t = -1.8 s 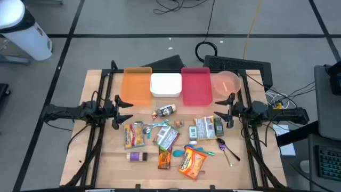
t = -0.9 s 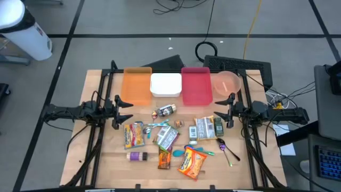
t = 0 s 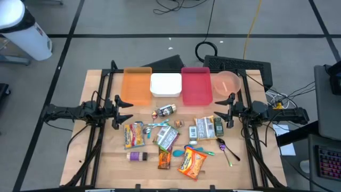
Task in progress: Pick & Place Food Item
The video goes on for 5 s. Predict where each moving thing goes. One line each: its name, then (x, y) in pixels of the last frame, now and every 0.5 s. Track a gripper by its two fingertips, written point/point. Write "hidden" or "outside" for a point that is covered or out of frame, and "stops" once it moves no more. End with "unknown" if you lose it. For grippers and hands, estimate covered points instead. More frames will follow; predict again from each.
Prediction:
robot's left gripper: (134, 106)/(134, 116) (133, 104)/(132, 114) (130, 99)/(130, 109) (129, 96)/(130, 106) (125, 91)/(128, 102) (144, 100)/(146, 112) (152, 98)/(156, 109) (140, 104)/(145, 114) (129, 112)/(134, 120) (130, 121)/(135, 128) (129, 125)/(133, 131)
robot's right gripper: (214, 112)/(214, 104) (214, 112)/(214, 104) (214, 112)/(214, 104) (215, 110)/(215, 103) (207, 115)/(206, 107) (193, 133)/(191, 123) (191, 134)/(188, 123) (191, 134)/(188, 122) (192, 135)/(188, 123) (190, 128)/(187, 116) (189, 127)/(187, 115)

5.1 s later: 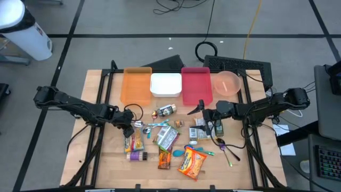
yellow snack bag: (134, 140) (133, 141) (136, 133) (138, 125) (142, 114) (147, 106) (150, 99) (153, 97) (156, 98) (156, 93) (145, 82)
robot's left gripper: (129, 126)/(132, 130) (129, 132)/(129, 132) (134, 125)/(134, 125) (134, 117)/(134, 117) (137, 107)/(137, 107) (143, 100)/(143, 100) (150, 94)/(150, 94) (150, 88)/(150, 88) (155, 93)/(155, 93) (150, 84)/(150, 84) (140, 74)/(140, 74)

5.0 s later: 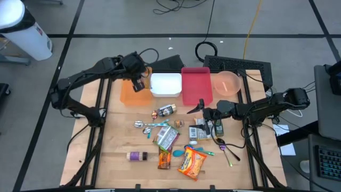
yellow snack bag: (145, 82) (133, 75) (133, 77) (137, 85) (138, 91) (136, 93) (137, 92) (138, 91) stops
robot's left gripper: (140, 74)/(140, 74) (132, 68)/(132, 68) (131, 72)/(131, 72) (134, 78)/(135, 78) (135, 84)/(135, 84) (134, 88)/(134, 88) (134, 86)/(134, 86) (134, 87)/(135, 87) (134, 85)/(135, 86) (134, 82)/(137, 85) (135, 81)/(138, 84)

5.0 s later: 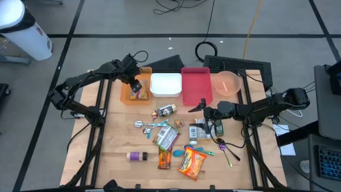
robot's left gripper: (135, 81)/(138, 84) (138, 82)/(141, 86) (139, 83)/(142, 87) (136, 74)/(139, 78) (131, 75)/(134, 79) (149, 92)/(150, 98) (158, 106)/(158, 112) (163, 107)/(163, 113) (163, 108)/(163, 114) (149, 111)/(152, 115) (138, 120)/(141, 123)
robot's right gripper: (189, 124)/(188, 112) (189, 124)/(188, 112) (189, 124)/(188, 112) (189, 124)/(188, 112) (189, 124)/(188, 112) (189, 124)/(188, 112) (189, 123)/(188, 111) (189, 122)/(188, 110) (188, 121)/(188, 109) (188, 111)/(189, 98) (189, 110)/(189, 97)

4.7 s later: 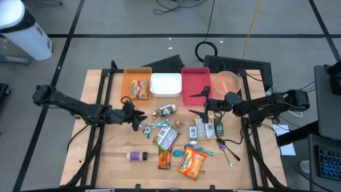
metal spoon with teal-white handle: (151, 124) (151, 124) (151, 124) (151, 124) (151, 124) (154, 124) (158, 124) (161, 123) (166, 116) (166, 106) (166, 103)
small brown spice jar: (179, 124) (179, 124) (179, 124) (179, 124) (179, 124) (179, 124) (180, 121) (185, 110) (186, 109) (186, 113) (186, 115)
robot's left gripper: (145, 114)/(147, 117) (134, 122)/(137, 124) (131, 124)/(135, 125) (132, 125)/(137, 126) (135, 122)/(139, 124) (136, 123)/(140, 125) (140, 123)/(140, 124) (145, 124)/(146, 125) (150, 117)/(150, 117) (149, 107)/(149, 107) (150, 106)/(150, 107)
robot's right gripper: (189, 110)/(189, 97) (189, 110)/(189, 97) (189, 110)/(189, 97) (189, 110)/(189, 97) (189, 110)/(189, 97) (189, 110)/(189, 97) (189, 110)/(189, 97) (189, 110)/(189, 97) (189, 111)/(189, 98) (190, 124)/(189, 111) (178, 128)/(178, 118)

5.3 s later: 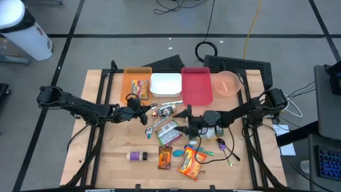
metal spoon with teal-white handle: (167, 103) (168, 103) (168, 103) (169, 103) (169, 103) (169, 103) (169, 104) (172, 95) (172, 86) (172, 84) (172, 82)
robot's left gripper: (150, 107)/(150, 107) (151, 108)/(151, 108) (153, 106)/(153, 106) (152, 104)/(152, 104) (152, 104)/(152, 104) (152, 104)/(152, 104) (154, 103)/(156, 107) (152, 99)/(155, 105) (143, 99)/(144, 106) (143, 102)/(145, 109) (143, 97)/(145, 104)
robot's right gripper: (173, 126)/(173, 115) (174, 112)/(176, 100) (180, 112)/(180, 99) (181, 111)/(180, 100) (181, 107)/(181, 102) (180, 104)/(180, 103) (180, 103)/(180, 102) (183, 95)/(183, 94) (179, 85)/(180, 84) (178, 75)/(178, 74) (179, 76)/(180, 75)

